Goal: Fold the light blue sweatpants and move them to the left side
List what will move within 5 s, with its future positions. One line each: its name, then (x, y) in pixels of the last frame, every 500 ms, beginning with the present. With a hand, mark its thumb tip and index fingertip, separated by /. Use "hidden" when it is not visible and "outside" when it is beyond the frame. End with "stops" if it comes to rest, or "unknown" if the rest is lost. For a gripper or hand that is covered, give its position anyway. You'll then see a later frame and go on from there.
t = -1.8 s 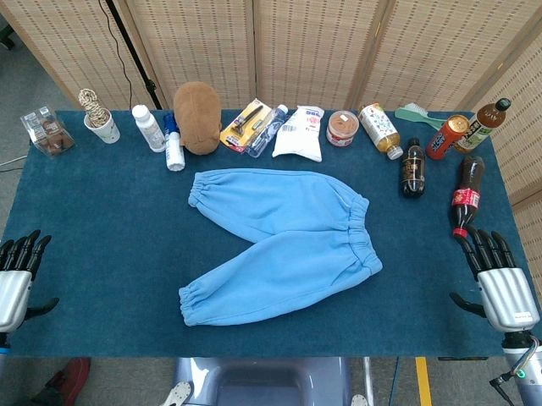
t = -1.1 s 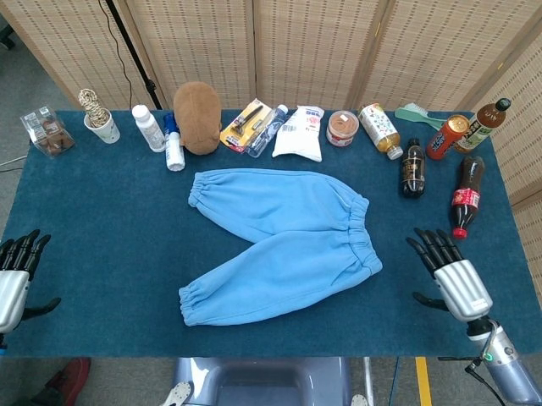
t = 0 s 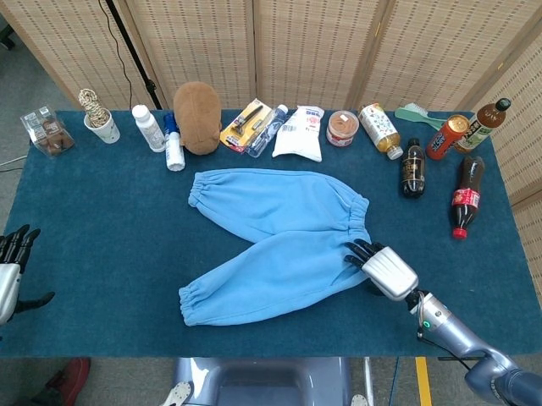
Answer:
light blue sweatpants: (284, 242) (283, 242) (283, 241) (283, 240) (284, 239) (285, 235) (285, 232) (282, 222) (281, 212) (284, 206) (285, 201)
left robot hand: (54, 293)/(40, 229) (82, 293)/(79, 232) (135, 301)/(151, 245) (175, 322)/(201, 273) (196, 327)/(224, 282) (203, 312)/(215, 291) (201, 295)/(207, 283) (194, 259)/(197, 246) (188, 221)/(190, 207) (195, 198)/(198, 186) (201, 189)/(204, 175)
right robot hand: (365, 285)/(345, 258) (357, 277)/(345, 261) (355, 271)/(348, 258) (356, 266)/(352, 255) (359, 264)/(355, 253) (361, 264)/(358, 253) (362, 262)/(358, 251) (357, 236)/(356, 225) (353, 207)/(353, 196) (352, 189)/(353, 178) (357, 180)/(358, 169)

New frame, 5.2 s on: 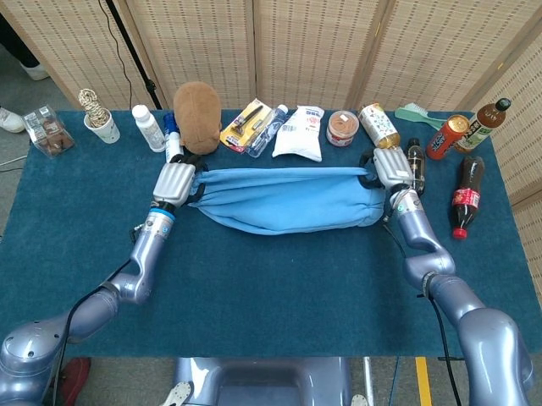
light blue sweatpants: (285, 199) (283, 200) (283, 200) (283, 200) (283, 200) (283, 200) (283, 201) (290, 206) (313, 221) (306, 224) (288, 218)
left robot hand: (203, 184)/(207, 169) (206, 189)/(211, 150) (178, 206)/(184, 153) (100, 240)/(92, 182) (68, 263)/(54, 206) (65, 265)/(50, 207) (66, 266)/(52, 208) (71, 268)/(59, 212) (75, 271)/(63, 213) (75, 269)/(64, 212) (71, 268)/(60, 211)
right robot hand: (359, 176)/(361, 165) (363, 187)/(366, 136) (399, 213)/(393, 157) (412, 226)/(394, 178) (387, 237)/(358, 198) (367, 225)/(338, 198) (360, 219)/(346, 204) (370, 226)/(358, 212) (398, 247)/(386, 235) (374, 238)/(360, 226) (327, 206)/(315, 193)

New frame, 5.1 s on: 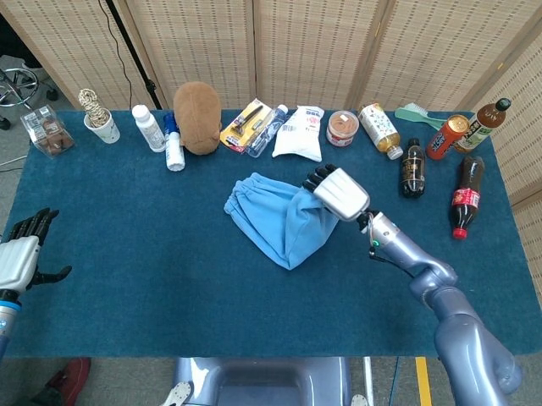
light blue sweatpants: (283, 217) (278, 213) (277, 209) stops
left robot hand: (70, 267)/(58, 211) (69, 267)/(58, 210) (77, 264)/(68, 207) (111, 250)/(115, 197) (166, 232)/(190, 186) (223, 224)/(261, 186) (242, 222)/(277, 190) (238, 220)/(267, 192) (244, 218)/(273, 190) (251, 217)/(277, 190) (253, 213)/(273, 191)
right robot hand: (315, 198)/(303, 184) (297, 195)/(278, 166) (302, 193)/(280, 147) (350, 207)/(340, 154) (415, 242)/(419, 183) (448, 277)/(461, 213) (456, 277)/(476, 216) stops

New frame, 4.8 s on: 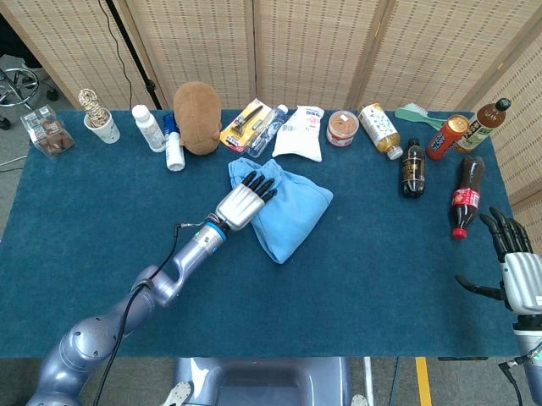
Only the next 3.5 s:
light blue sweatpants: (279, 206) (271, 204) (250, 196) (175, 202) (140, 204) (132, 209) (133, 213) (134, 217)
left robot hand: (253, 216)/(276, 191) (252, 207)/(267, 191) (229, 198)/(245, 181) (150, 209)/(164, 186) (119, 214)/(129, 188) (112, 224)/(120, 195) (111, 235)/(126, 192) (114, 246)/(127, 197)
right robot hand: (456, 276)/(480, 215) (455, 276)/(479, 215) (453, 277)/(475, 216) (440, 285)/(457, 222) (431, 290)/(444, 227) stops

